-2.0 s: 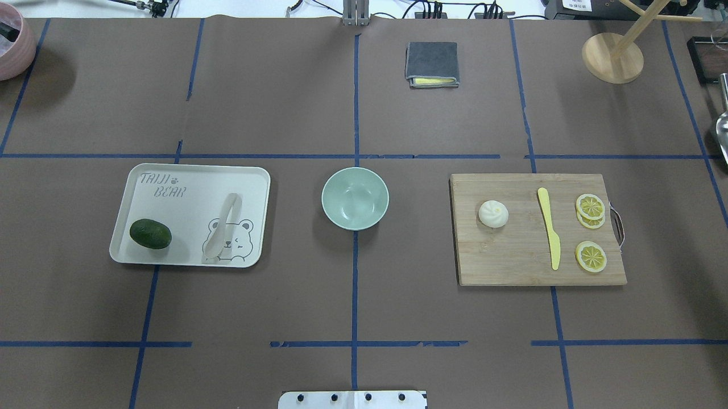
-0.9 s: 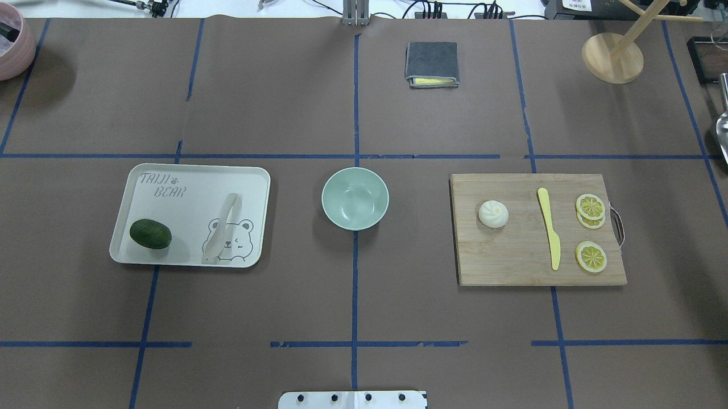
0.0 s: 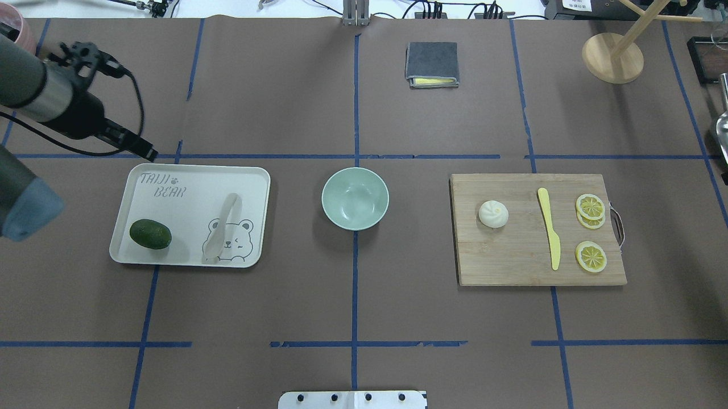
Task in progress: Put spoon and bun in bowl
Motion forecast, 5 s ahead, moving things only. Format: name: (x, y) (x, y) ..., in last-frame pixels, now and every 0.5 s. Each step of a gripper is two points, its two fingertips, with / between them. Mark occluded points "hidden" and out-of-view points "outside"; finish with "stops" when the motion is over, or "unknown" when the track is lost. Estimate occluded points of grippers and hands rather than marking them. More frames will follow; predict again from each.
white ceramic spoon: (221, 229) (221, 229) (221, 229) (221, 229) (229, 223) (266, 210) (329, 196) (357, 192) stops
robot's left gripper: (115, 140)/(150, 157) (188, 177)/(223, 192) (205, 198)/(240, 214) (209, 204)/(238, 217) (226, 210)/(228, 212) (264, 195)/(267, 196) (344, 177)/(347, 178) (367, 169)/(369, 170) (334, 171)/(361, 183) (264, 157)/(296, 174) (225, 155)/(258, 173)
robot's right gripper: (723, 182)/outside (720, 183)/outside (718, 183)/outside (718, 183)/outside (717, 183)/outside (716, 181)/outside (715, 179)/outside (713, 178)/outside (677, 183)/(714, 180) (554, 185)/(592, 191) (475, 203)/(515, 210)

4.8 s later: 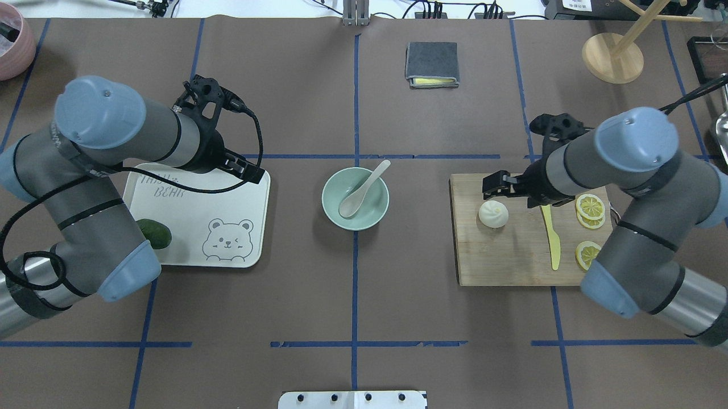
white steamed bun: (493, 214) (493, 214) (492, 214) (478, 203) (412, 189) (363, 184) (355, 216) stops
robot's left gripper: (231, 155)/(263, 173) (224, 155)/(256, 173) (224, 155)/(257, 174) (222, 155)/(255, 173) (208, 160)/(241, 179) (208, 162)/(241, 181) (207, 163)/(240, 182) (165, 162)/(198, 182) (55, 129)/(90, 156) outside outside
robot's right gripper: (488, 196)/(528, 204) (471, 215)/(511, 220) (480, 219)/(503, 222) (475, 211)/(482, 212) (408, 193)/(414, 195) (361, 187)/(366, 189) (347, 187)/(381, 199) (442, 181)/(485, 192) (579, 169)/(621, 169) (704, 156)/outside outside

